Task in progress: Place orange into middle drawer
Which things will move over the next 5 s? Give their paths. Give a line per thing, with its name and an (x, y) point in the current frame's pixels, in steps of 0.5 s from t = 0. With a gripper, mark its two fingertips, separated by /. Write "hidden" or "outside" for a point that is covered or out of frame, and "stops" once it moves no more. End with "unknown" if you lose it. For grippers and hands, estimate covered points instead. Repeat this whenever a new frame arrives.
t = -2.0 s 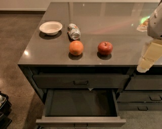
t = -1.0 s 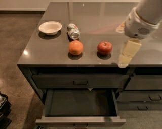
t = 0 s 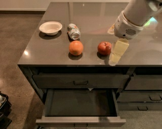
robot gripper: (112, 64)/(109, 32) (106, 60)/(105, 31) (99, 58)/(99, 31) (93, 56)/(94, 31) (88, 55)/(89, 32) (82, 54)/(84, 32) (79, 55)/(82, 33) (77, 58)/(80, 35) (74, 60)/(77, 37) (74, 60)/(76, 39) (73, 58)/(75, 41)

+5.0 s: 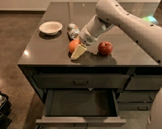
orange: (76, 47) (76, 47) (77, 47) (85, 57) (93, 66) (99, 74) (104, 79) (107, 87) (109, 93) (109, 97) (109, 99)
robot gripper: (73, 58)/(75, 41) (73, 58)/(76, 41) (75, 58)/(77, 40) (81, 68)/(85, 49) (86, 78)/(92, 58) (92, 86)/(99, 66) (97, 90)/(104, 71) (100, 96)/(107, 81) (101, 101)/(109, 88) (102, 103)/(110, 93) (102, 104)/(109, 94)

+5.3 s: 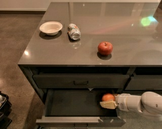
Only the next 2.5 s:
orange: (108, 100) (104, 102) (102, 104) stops
robot gripper: (102, 104)/(109, 95) (98, 107)/(105, 99) (97, 108)/(103, 101) stops

